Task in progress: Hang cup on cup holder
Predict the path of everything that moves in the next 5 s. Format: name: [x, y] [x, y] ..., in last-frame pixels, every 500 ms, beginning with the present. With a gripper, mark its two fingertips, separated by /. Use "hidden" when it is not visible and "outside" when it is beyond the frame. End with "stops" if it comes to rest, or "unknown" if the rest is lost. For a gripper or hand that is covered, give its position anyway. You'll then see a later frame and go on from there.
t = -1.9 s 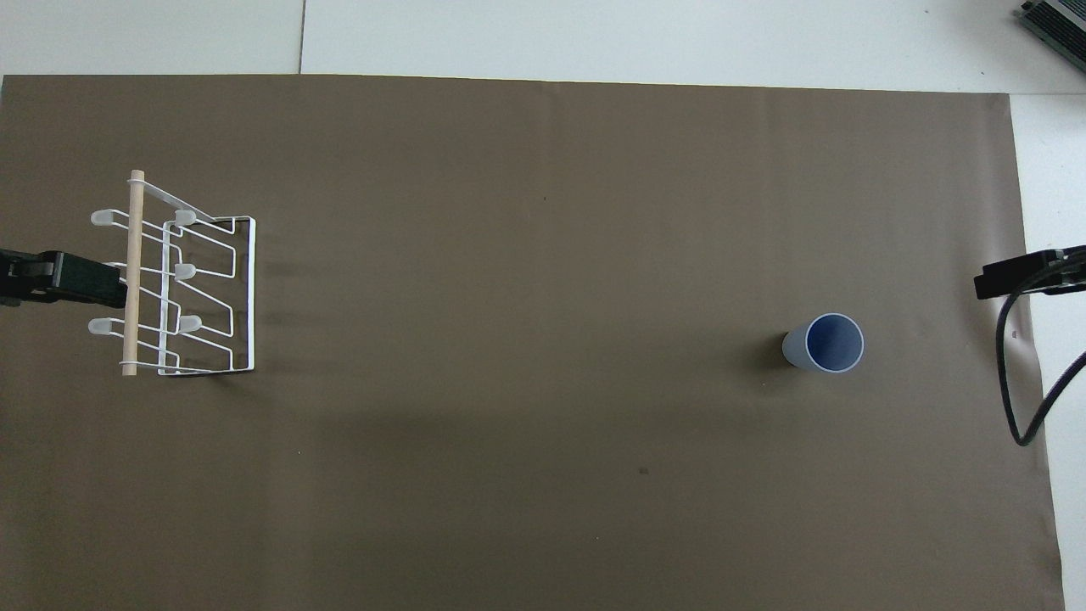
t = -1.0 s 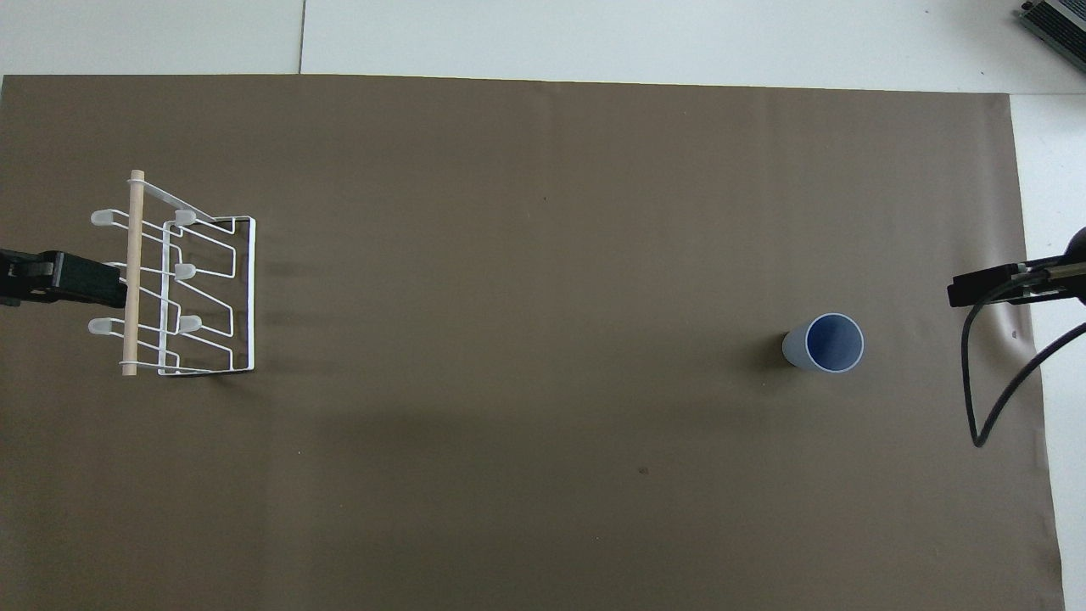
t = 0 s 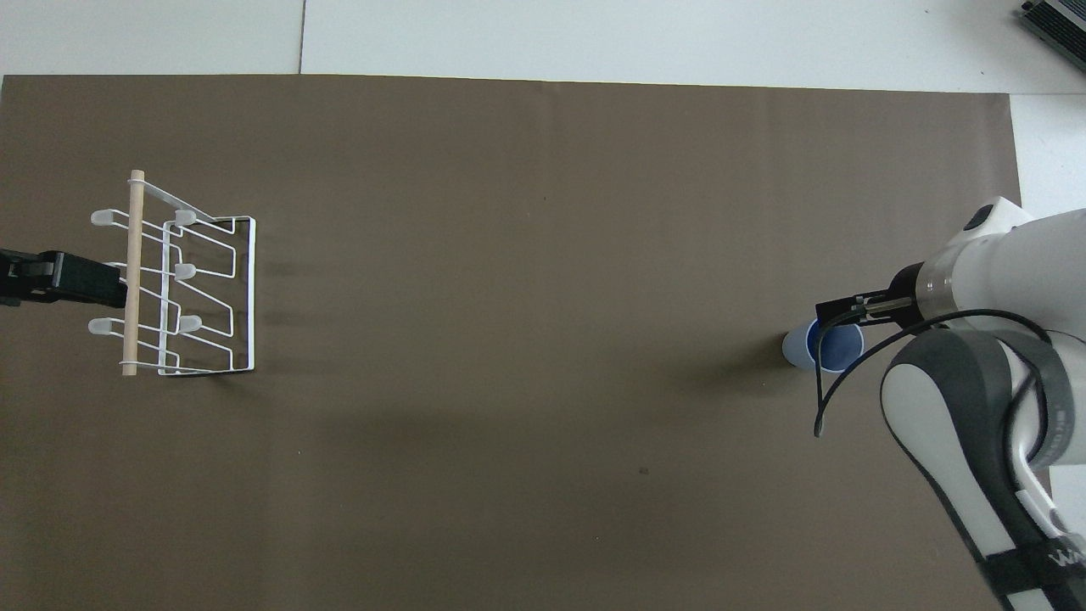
blue plastic cup: [825, 343] [825, 343] [825, 343] [825, 343] [825, 343] [822, 349] [818, 351] [808, 339] [774, 322] [715, 316] [629, 314]
robot's left gripper: [113, 295]/[14, 295] [113, 295]/[14, 295] [113, 295]/[14, 295] [114, 296]/[15, 295] [114, 297]/[14, 296] [118, 302]/[20, 301] [140, 320]/[45, 319] [160, 314]/[69, 313] [191, 304]/[112, 317] [218, 257]/[167, 315] [228, 210]/[227, 308]
robot's right gripper: [894, 306]/[824, 315] [847, 315]/[783, 327] [833, 336]/[771, 348] [829, 350]/[769, 362] [817, 357]/[772, 366] [804, 359]/[782, 364] [795, 360]/[791, 361] [796, 346]/[792, 346] [756, 322]/[752, 322] [701, 320]/[698, 320] [618, 314]/[615, 314]

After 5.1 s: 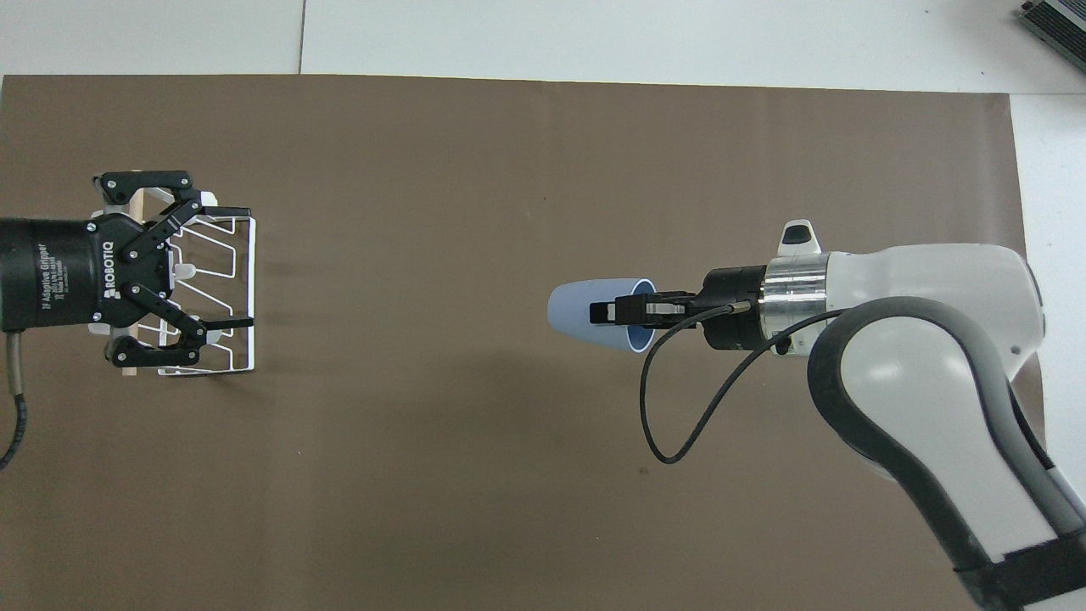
blue plastic cup: [602, 314] [530, 307] [467, 327] [421, 339] [420, 339] [418, 344] [418, 350] [405, 352] [349, 337] [293, 317] [243, 279]
robot's left gripper: [243, 214]/[246, 313] [323, 264]/[321, 360] [364, 267]/[366, 363] [400, 285]/[400, 379] [396, 289]/[397, 381] [395, 297]/[393, 371] [400, 308]/[395, 380] [390, 306]/[385, 377] [333, 295]/[321, 362] [286, 269]/[256, 331] [210, 218]/[169, 273]
robot's right gripper: [593, 315]/[591, 315] [528, 308]/[526, 308] [461, 328]/[459, 328] [411, 342]/[408, 342] [411, 340]/[408, 340] [409, 345]/[405, 345] [422, 335]/[408, 335] [450, 329]/[408, 321] [472, 324]/[420, 320] [514, 314]/[453, 328] [568, 287]/[500, 323]

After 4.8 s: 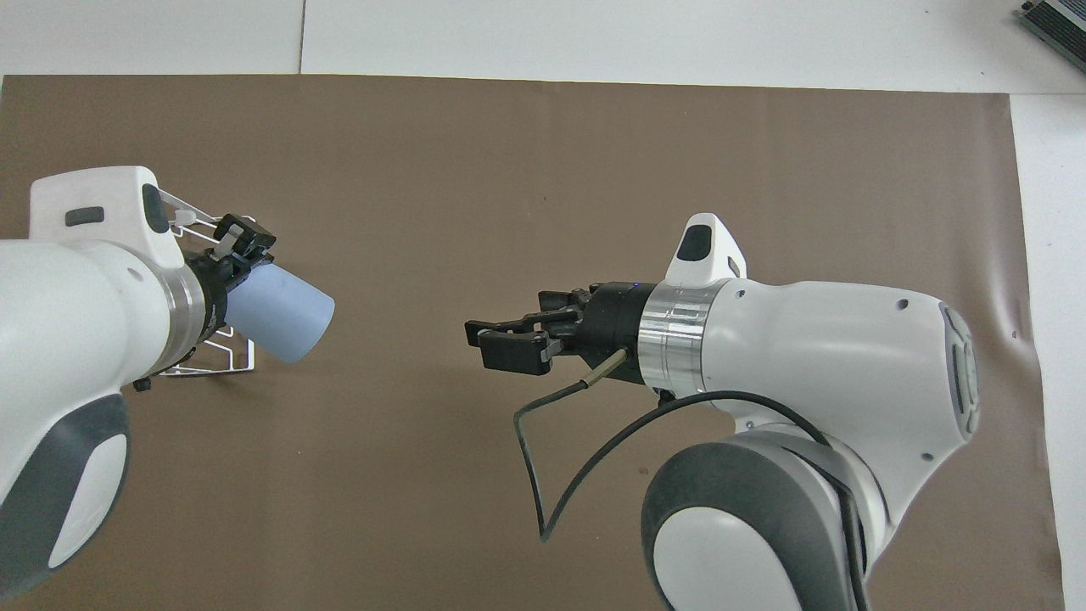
blue plastic cup: [277, 311] [197, 237] [145, 187] [143, 183] [156, 194] [174, 209] [184, 222] [214, 232] stops
robot's left gripper: [256, 254]/[216, 310] [168, 178]/[124, 230] [119, 134]/[66, 179] [131, 134]/[78, 175] [138, 145]/[87, 184] [159, 164]/[111, 201] [171, 178]/[123, 213] [181, 172]/[118, 217] [183, 144]/[129, 197] [197, 145]/[136, 197] [149, 187]/[62, 223]
robot's right gripper: [541, 302]/[474, 331] [609, 272]/[540, 319] [665, 253]/[592, 310] [770, 234]/[691, 290] [904, 237]/[818, 279] [1018, 256]/[923, 285] [1034, 270]/[942, 292] [1033, 274]/[944, 294] [1043, 275]/[954, 293] stops

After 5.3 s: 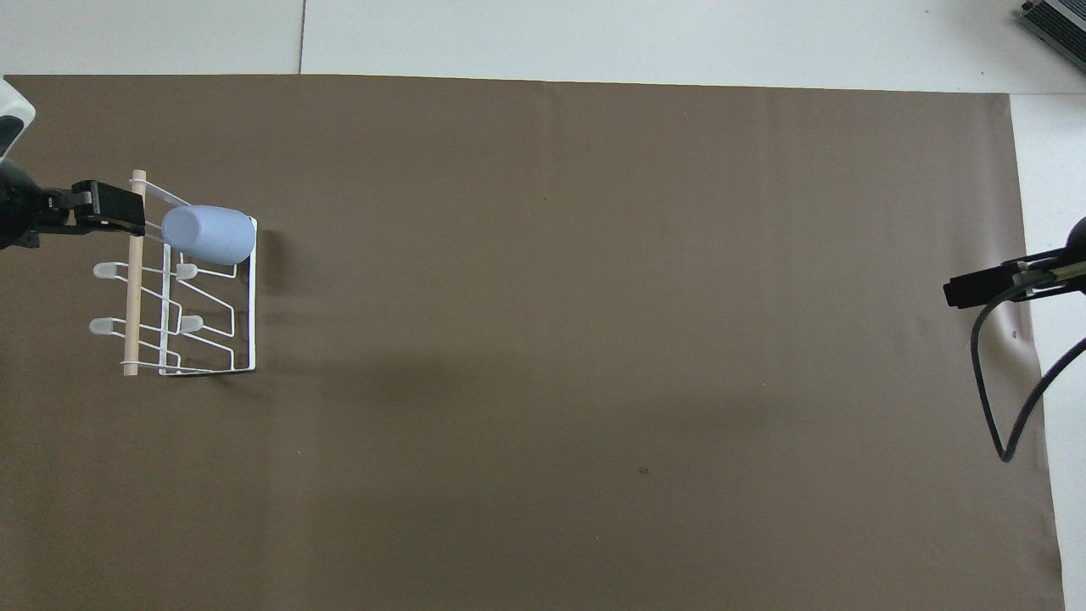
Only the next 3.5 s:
robot's left gripper: [131, 223]/[32, 235] [168, 292]/[74, 283] [174, 293]/[81, 292] [101, 265]/outside [108, 270]/[9, 267] [110, 274]/[12, 271] stops
robot's right gripper: [1043, 275]/[953, 293] [1045, 286]/[951, 282] [1045, 288]/[951, 281] [1072, 291]/[978, 280] stops

